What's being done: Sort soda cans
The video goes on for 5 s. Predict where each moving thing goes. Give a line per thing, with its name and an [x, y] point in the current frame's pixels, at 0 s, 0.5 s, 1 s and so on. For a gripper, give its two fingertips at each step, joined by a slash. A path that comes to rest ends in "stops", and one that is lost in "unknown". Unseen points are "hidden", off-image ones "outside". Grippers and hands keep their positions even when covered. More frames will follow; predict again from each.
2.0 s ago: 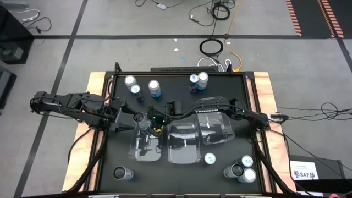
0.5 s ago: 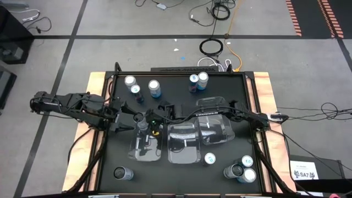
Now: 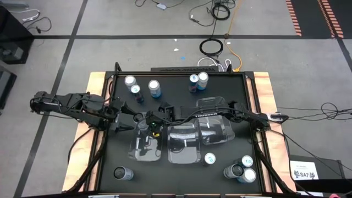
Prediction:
robot's left gripper: [137, 115]/[134, 129] [137, 115]/[134, 129] [137, 115]/[134, 129] [137, 115]/[134, 129] [137, 115]/[134, 129] [138, 113]/[140, 123] [142, 118]/[147, 126] [143, 116]/[148, 126] [144, 115]/[149, 124] [144, 115]/[149, 124] [141, 109]/[142, 121]
robot's right gripper: [149, 124]/[154, 115] [149, 125]/[154, 116] [149, 125]/[154, 115] [149, 126]/[155, 114] [152, 117]/[160, 104] [182, 122]/[192, 109] [216, 120]/[231, 115] [211, 102]/[225, 98] [209, 121]/[221, 117] [205, 146]/[219, 141] [201, 160]/[216, 154]

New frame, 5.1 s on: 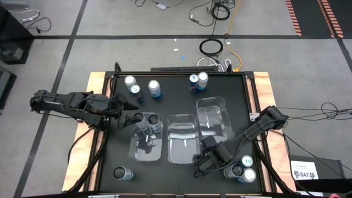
robot's left gripper: [139, 109]/[141, 121] [132, 109]/[134, 120] [128, 109]/[130, 120] [128, 109]/[130, 121] [128, 109]/[129, 121] [127, 106]/[130, 118] [128, 106]/[130, 118] [127, 106]/[130, 118] [128, 106]/[130, 118] [127, 105]/[130, 117] [127, 100]/[133, 109]
robot's right gripper: [203, 159]/[217, 154] [204, 160]/[215, 156] [211, 158]/[220, 156] [186, 131]/[194, 127] [173, 125]/[180, 121] [171, 124]/[178, 120] [170, 123]/[177, 118] [167, 122]/[176, 117] [166, 124]/[175, 118] [168, 120]/[178, 112] [192, 126]/[200, 113]

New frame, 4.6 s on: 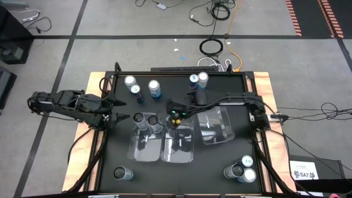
slim blue and silver can: [137, 94] [137, 94] [137, 94] [137, 94] [137, 94] [137, 94] [137, 94] [137, 94] [136, 95] [137, 90] [156, 92]
robot's left gripper: [127, 105]/[130, 117] [128, 100]/[134, 110] [127, 90]/[136, 99] [123, 80]/[134, 87] [128, 79]/[140, 85] [131, 84]/[143, 89] [131, 87]/[143, 92] [132, 87]/[142, 91] [132, 89]/[140, 93] [129, 85]/[136, 87] [148, 80]/[150, 84]
robot's right gripper: [172, 120]/[181, 111] [199, 125]/[207, 113] [200, 131]/[204, 123] [197, 124]/[201, 119] stops

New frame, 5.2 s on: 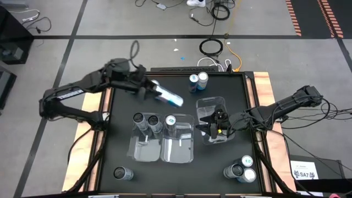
slim blue and silver can: [168, 97] [179, 107] [180, 119] [181, 127] stops
robot's left gripper: [161, 88]/[161, 93] [176, 99]/[177, 108] [184, 113]/[184, 123] [183, 117]/[183, 126] [184, 117]/[185, 126] [186, 118]/[187, 128] [187, 117]/[188, 127] [188, 109]/[189, 120] [166, 99]/[164, 111] [142, 89]/[144, 99] [136, 88]/[138, 97]
robot's right gripper: [196, 126]/[199, 119] [197, 136]/[199, 130] [199, 141]/[201, 134] [199, 141]/[201, 134] [199, 141]/[201, 134] [200, 143]/[201, 136] [200, 143]/[201, 136] [200, 143]/[201, 136] [198, 129]/[201, 123] [196, 108]/[202, 105] [202, 77]/[211, 77]

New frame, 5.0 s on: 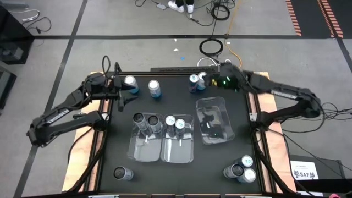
white and light blue can: [202, 81] [202, 81] [202, 81] [202, 81] [202, 80] [206, 81] [216, 78] [216, 89] [205, 106] [203, 108] [201, 110]
robot's right gripper: [202, 77]/[211, 77] [203, 78]/[213, 73] [205, 78]/[210, 69] [204, 82]/[206, 72] [202, 82]/[204, 73] [205, 82]/[207, 75] [215, 79]/[221, 73] [215, 90]/[223, 85] [204, 105]/[213, 100] [200, 110]/[209, 105] [199, 113]/[207, 108]

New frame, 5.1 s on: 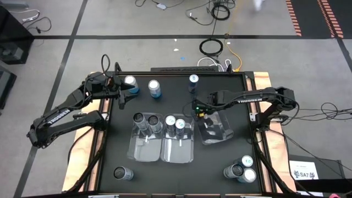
white and light blue can: [201, 111] [201, 110] [200, 110] [200, 110] [200, 110] [200, 110] [200, 110] [200, 111] [202, 117] [205, 122] [205, 124]
clear plastic bin: [212, 121] [212, 121] [212, 121] [212, 121] [212, 121] [212, 121] [212, 121] [211, 123] [211, 129] [215, 134] [216, 136]
robot's right gripper: [198, 113]/[207, 108] [197, 115]/[206, 108] [201, 112]/[211, 107] [213, 116]/[223, 110] [213, 100]/[220, 91] [211, 101]/[212, 92] [213, 104]/[214, 99] [216, 105]/[217, 104] [220, 111]/[221, 110] [223, 114]/[224, 114] [224, 115]/[224, 115]

